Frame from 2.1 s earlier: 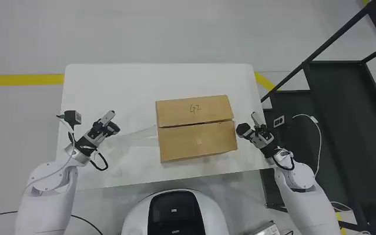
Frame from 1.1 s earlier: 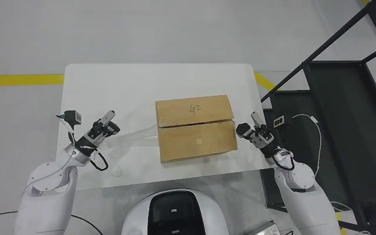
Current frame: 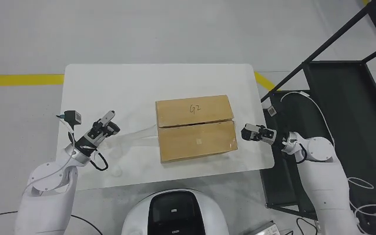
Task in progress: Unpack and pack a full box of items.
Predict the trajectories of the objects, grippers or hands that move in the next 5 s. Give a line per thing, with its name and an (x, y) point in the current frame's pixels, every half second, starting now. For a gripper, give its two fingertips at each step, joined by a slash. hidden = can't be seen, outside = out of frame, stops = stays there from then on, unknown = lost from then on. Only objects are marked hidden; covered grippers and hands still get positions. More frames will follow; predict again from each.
brown cardboard box: (196, 128) (196, 128) (196, 128) (196, 128) (196, 128) (196, 132) (195, 136) (196, 140) stops
robot's right gripper: (247, 125)/(241, 131) (241, 121)/(237, 123) (236, 123)/(235, 124) (231, 124)/(228, 126) (238, 129)/(232, 129) (237, 149)/(230, 140) (235, 179)/(229, 158) (232, 199)/(227, 177) (222, 183)/(222, 169) (218, 184)/(218, 170) (237, 166)/(228, 155)

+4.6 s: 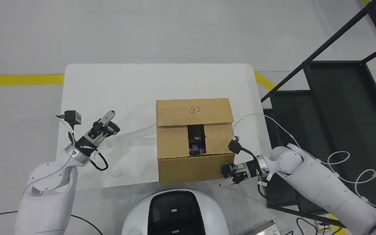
robot's left gripper: (118, 122)/(112, 112) (118, 122)/(112, 112) (118, 122)/(112, 112) (150, 141)/(148, 136) (161, 131)/(157, 117) (160, 128)/(155, 114) (169, 133)/(171, 118) (171, 114)/(166, 97) (173, 93)/(167, 69) (174, 93)/(168, 69) (176, 83)/(169, 55)
robot's right gripper: (221, 186)/(220, 171) (243, 158)/(231, 149) (263, 135)/(243, 133) stops

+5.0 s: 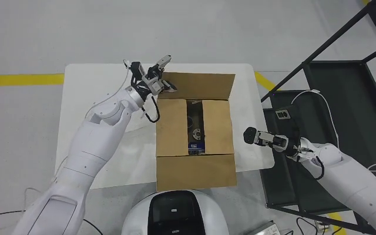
robot's left gripper: (176, 83)/(169, 55) (163, 81)/(163, 54) (160, 91)/(165, 68) (149, 69)/(134, 45) (143, 106)/(132, 89) (141, 128)/(132, 116) (143, 127)/(137, 114) (132, 112)/(123, 94) (129, 107)/(116, 89) (125, 105)/(99, 90) (139, 116)/(133, 96)
robot's right gripper: (263, 135)/(243, 133) (262, 135)/(243, 133) (262, 135)/(243, 133) (246, 131)/(233, 130) (206, 132)/(213, 131) (195, 137)/(205, 136) (190, 141)/(201, 138) (175, 146)/(189, 143) (162, 153)/(168, 148) (123, 168)/(143, 156) (129, 161)/(147, 151)

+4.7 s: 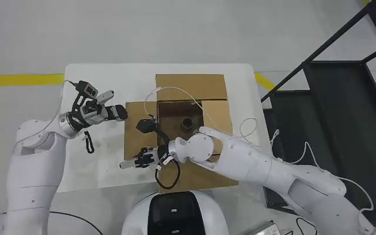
robot's left gripper: (129, 110)/(111, 92) (141, 118)/(140, 99) (150, 119)/(153, 102) (158, 114)/(165, 102) (185, 117)/(201, 104) (190, 116)/(206, 103) (198, 117)/(215, 105) (203, 115)/(220, 102) (220, 115)/(234, 103) (227, 117)/(242, 106) (223, 119)/(235, 108)
robot's right gripper: (120, 166)/(141, 155) (152, 144)/(164, 140) (203, 133)/(202, 133) (226, 127)/(219, 131) (241, 127)/(232, 132) (240, 129)/(230, 133) (234, 134)/(225, 139) (229, 139)/(223, 144) (211, 152)/(212, 154) (215, 157)/(214, 159) (247, 135)/(233, 141)

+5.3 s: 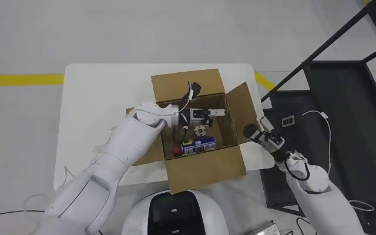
robot's left gripper: (216, 120)/(224, 112) (189, 112)/(193, 109) (156, 106)/(152, 99) (134, 100)/(121, 91) (131, 98)/(117, 82) (124, 97)/(104, 81) stops
robot's right gripper: (264, 118)/(244, 126) (254, 104)/(249, 115) (235, 110)/(243, 122) (223, 123)/(235, 131) (227, 117)/(236, 124) (195, 129)/(221, 118) (192, 129)/(219, 117) (192, 129)/(219, 117) (179, 134)/(208, 120) (173, 134)/(202, 122) (171, 133)/(200, 120)

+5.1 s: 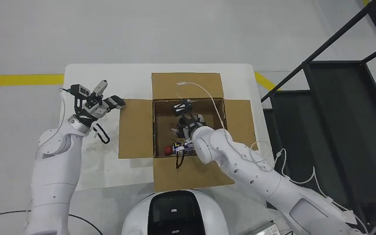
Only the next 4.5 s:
dark metal pipe fitting: (183, 123) (183, 123) (183, 123) (182, 123) (183, 122) (193, 122) (199, 123) (202, 121) (237, 111) (262, 106)
robot's right gripper: (170, 131)/(199, 119) (165, 128)/(194, 118) (165, 127)/(194, 119) (172, 124)/(181, 122) (174, 123)/(183, 120) (188, 122)/(197, 119) (191, 123)/(200, 120) (193, 122)/(202, 119) (229, 106)/(238, 106) (261, 102)/(269, 104)

